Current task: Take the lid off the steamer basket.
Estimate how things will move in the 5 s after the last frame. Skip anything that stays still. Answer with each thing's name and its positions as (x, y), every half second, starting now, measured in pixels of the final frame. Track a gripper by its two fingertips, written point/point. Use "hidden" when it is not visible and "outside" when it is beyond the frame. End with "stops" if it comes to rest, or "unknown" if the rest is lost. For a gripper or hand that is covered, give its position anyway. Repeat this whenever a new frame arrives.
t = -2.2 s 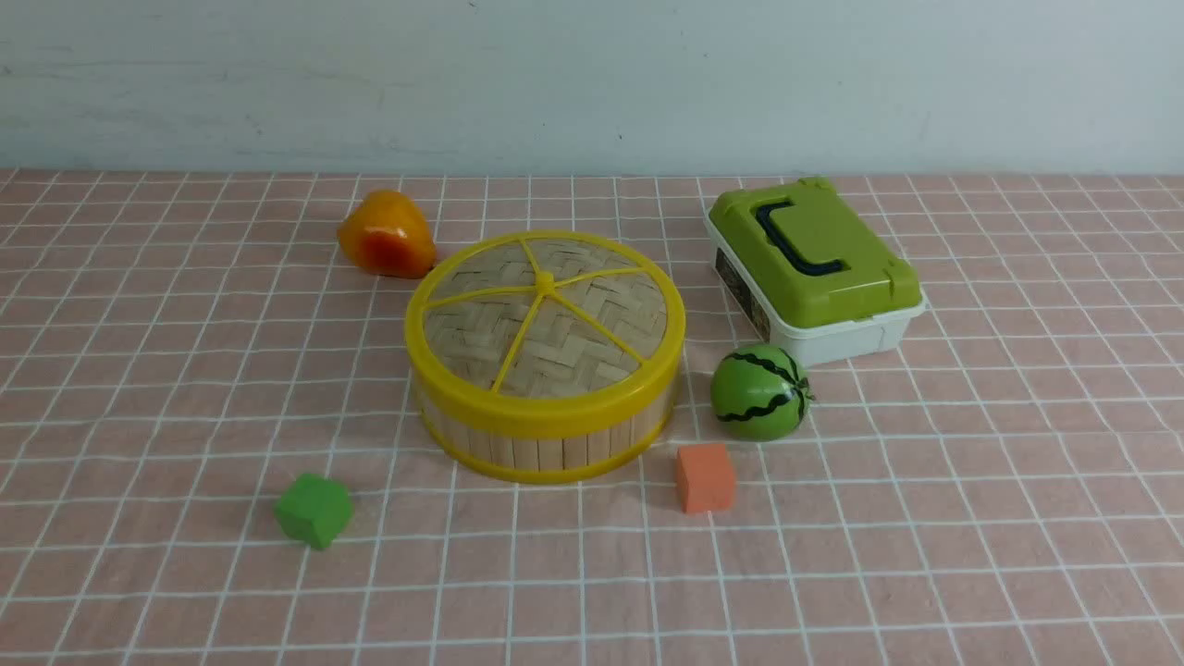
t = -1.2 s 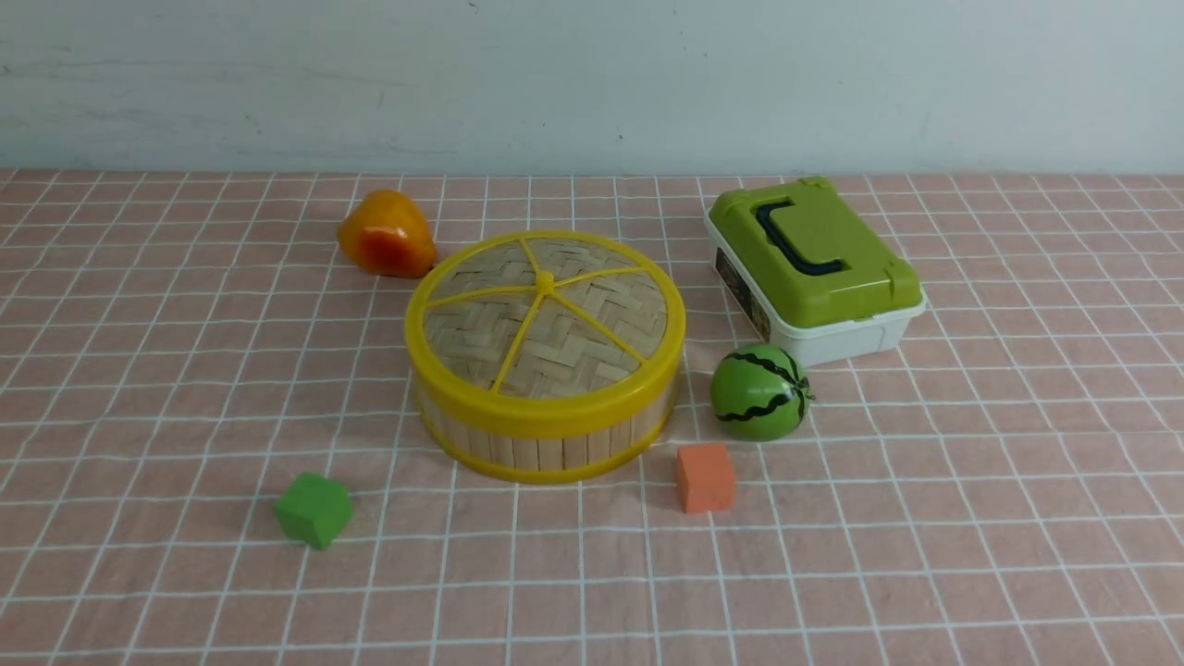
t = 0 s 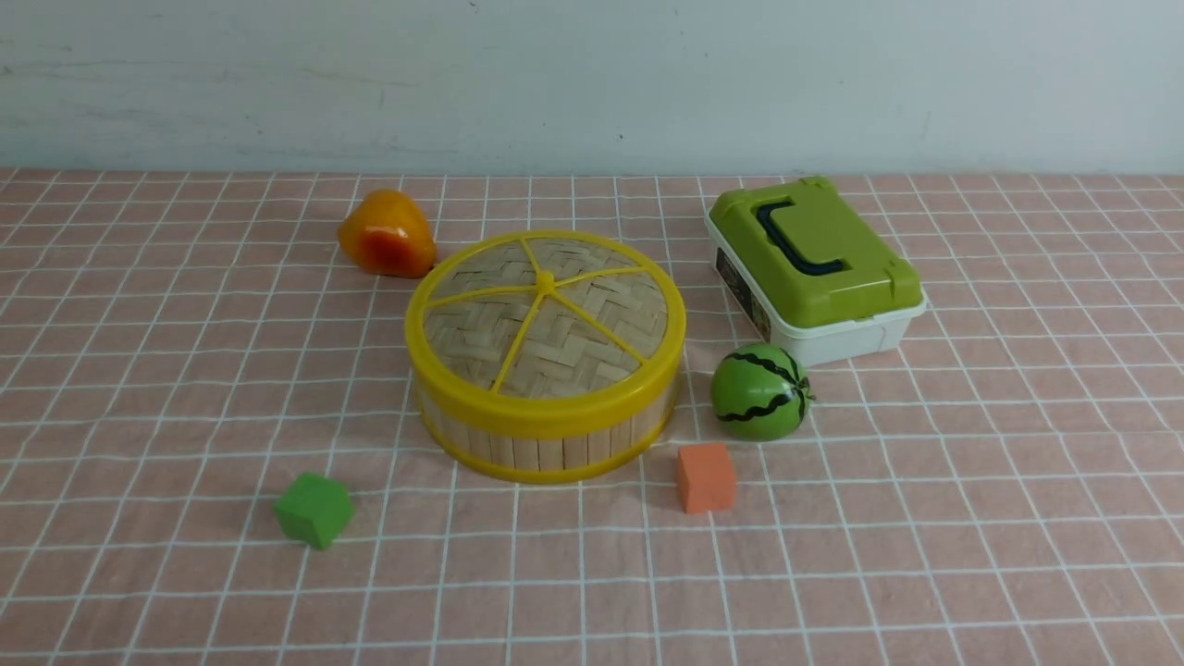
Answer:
yellow-rimmed woven steamer lid: (546, 327) (546, 327) (546, 327) (546, 327) (546, 327) (546, 327) (546, 327) (544, 316) (400, 153) (214, 196) (202, 337)
robot's left gripper: outside outside outside (429, 427)/(442, 423) (545, 293)/(587, 304) (529, 261)/(588, 269) (529, 280)/(576, 283) (542, 287)/(557, 288) (439, 40)/(458, 43) (91, 149)/(112, 149) (233, 339)/(253, 338)

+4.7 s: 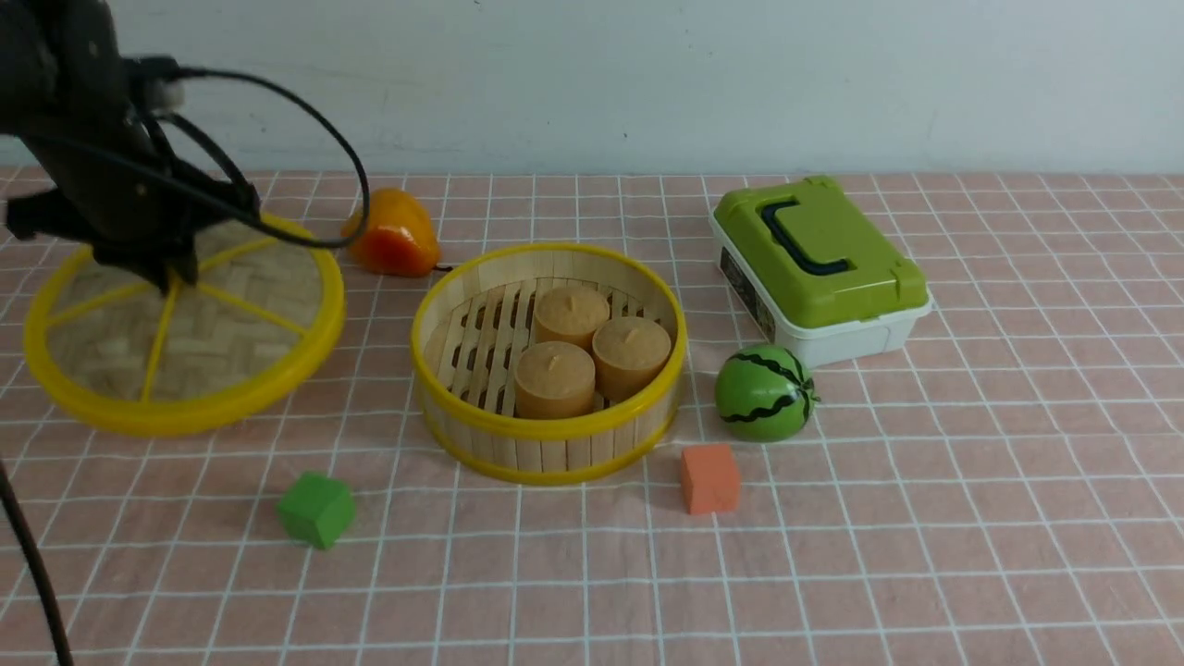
yellow-rimmed woven steamer lid: (185, 322) (213, 347) (240, 373) (256, 386) stops
robot's left gripper: (167, 268)/(184, 266) (228, 325)/(278, 318) outside outside outside outside outside stops

